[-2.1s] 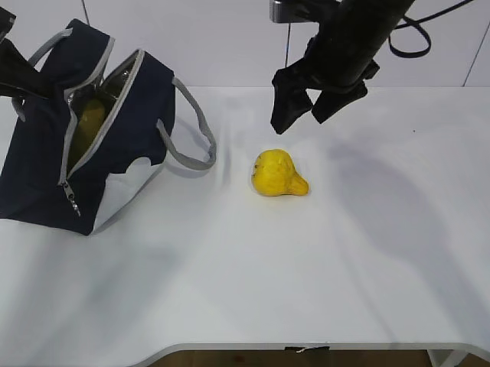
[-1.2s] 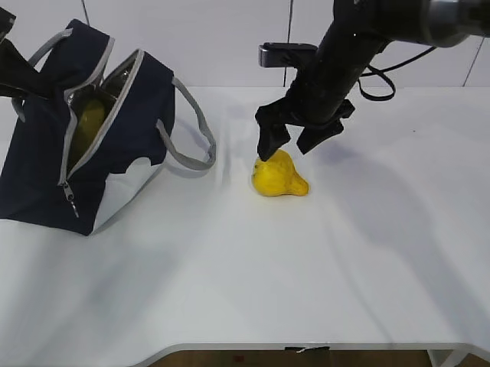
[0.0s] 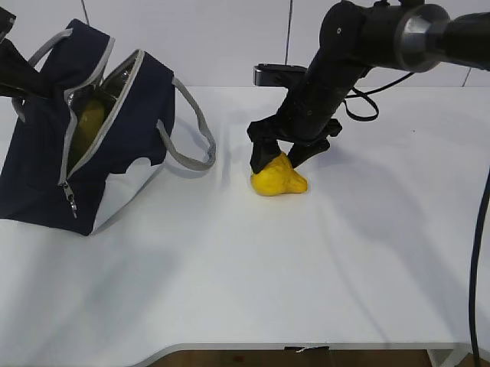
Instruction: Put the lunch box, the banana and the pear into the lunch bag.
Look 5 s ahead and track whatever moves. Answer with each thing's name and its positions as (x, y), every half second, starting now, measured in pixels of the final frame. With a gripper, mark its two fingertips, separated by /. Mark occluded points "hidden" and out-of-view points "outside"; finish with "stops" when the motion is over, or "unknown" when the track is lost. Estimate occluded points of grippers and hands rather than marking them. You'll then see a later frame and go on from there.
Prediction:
yellow pear: (276, 174) (272, 169) (265, 158) (214, 102) (156, 53) (134, 54) (112, 55) (117, 130) hidden hidden hidden
yellow banana: (87, 130) (88, 130) (88, 130) (89, 130) (92, 130) (92, 130) (93, 131) (89, 145) hidden hidden hidden
robot's left gripper: (53, 97)/(54, 96) (53, 97)/(54, 96) (54, 96)/(55, 95) (54, 96)/(55, 95) (58, 91)/(59, 90) (59, 89)/(60, 87) stops
robot's right gripper: (255, 171)/(286, 166) (255, 170)/(284, 166) (245, 152)/(274, 150) (201, 89)/(232, 99) (145, 27)/(173, 52) outside/(135, 28) (106, 33)/(128, 56) (107, 39)/(131, 67) (158, 55)/(185, 71) (170, 88)/(197, 98) (165, 106)/(191, 118)

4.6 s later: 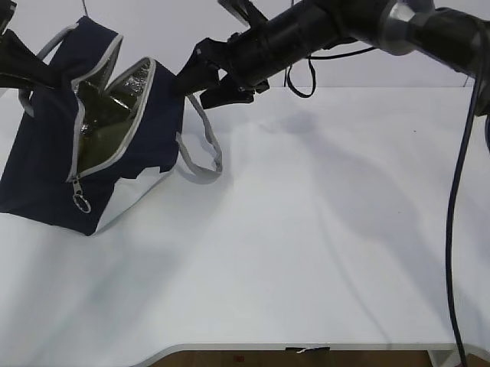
navy lunch bag: (90, 131) (90, 132) (90, 132) (107, 129) (154, 131) (226, 142) (248, 148) (249, 152) stops
robot's left gripper: (60, 87)/(61, 86) (60, 87)/(61, 86) (60, 87)/(61, 86) (63, 84)/(64, 83) (117, 74)/(118, 73) (185, 76)/(186, 75) (218, 93)/(219, 91) (201, 111)/(217, 92) (182, 88)/(197, 68) (119, 75)/(139, 65) (17, 48)/(41, 49)
robot's right gripper: (172, 94)/(199, 104) (162, 106)/(188, 118) (161, 119)/(177, 127) (174, 126)/(174, 126) (228, 80)/(228, 80) (302, 80)/(303, 80) (314, 92)/(315, 92) (289, 90)/(313, 88) (276, 54)/(304, 55) (285, 3)/(317, 8) outside

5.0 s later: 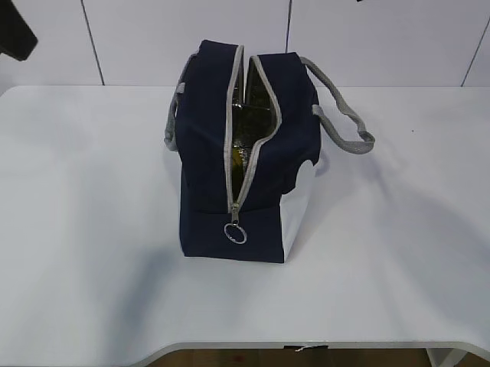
robot's left gripper: (11, 48)/(35, 49) outside outside outside outside outside outside outside stops
robot's right gripper: outside (314, 1)/(346, 4) (352, 100)/(381, 91) (376, 258)/(395, 230) (404, 286)/(429, 264) (447, 266)/(479, 250) (418, 238)/(444, 211) (350, 269)/(368, 235) (292, 283)/(307, 253) (271, 297)/(285, 269) (251, 329)/(262, 302)

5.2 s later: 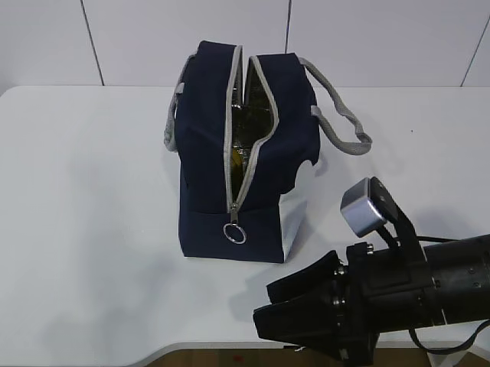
robot's right gripper: (250, 332)/(263, 303) (248, 309)/(265, 279) (239, 280)/(256, 252) (228, 264)/(245, 238) (220, 261)/(235, 236) (213, 265)/(227, 240) (210, 256)/(223, 235) (213, 253)/(221, 239) (214, 253)/(220, 242) (214, 256)/(227, 240) (220, 255)/(235, 242)

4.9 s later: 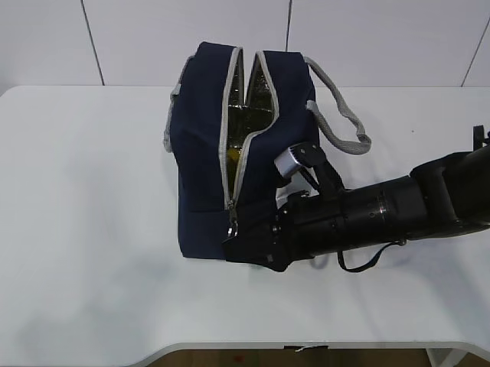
robot's right gripper: (220, 255)/(234, 242) (209, 243)/(222, 230) (205, 242)/(217, 229) (211, 241)/(224, 228) (215, 243)/(226, 231) (218, 250)/(228, 237) (218, 256)/(228, 241) (216, 243)/(227, 230) (217, 244)/(227, 231) (219, 248)/(228, 235) (220, 246)/(227, 237)

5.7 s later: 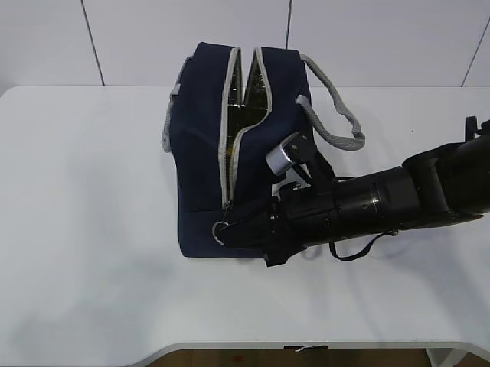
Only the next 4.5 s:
robot's left gripper: outside outside outside outside outside outside outside outside outside (20, 259)/(49, 272)
robot's right gripper: (222, 238)/(224, 236) (223, 237)/(224, 237) (227, 247)/(227, 247) (220, 238)/(220, 238) (220, 221)/(220, 221) (224, 214)/(224, 214) (231, 198)/(231, 198) (227, 157)/(227, 157) (233, 122)/(233, 122) (242, 122)/(242, 122)

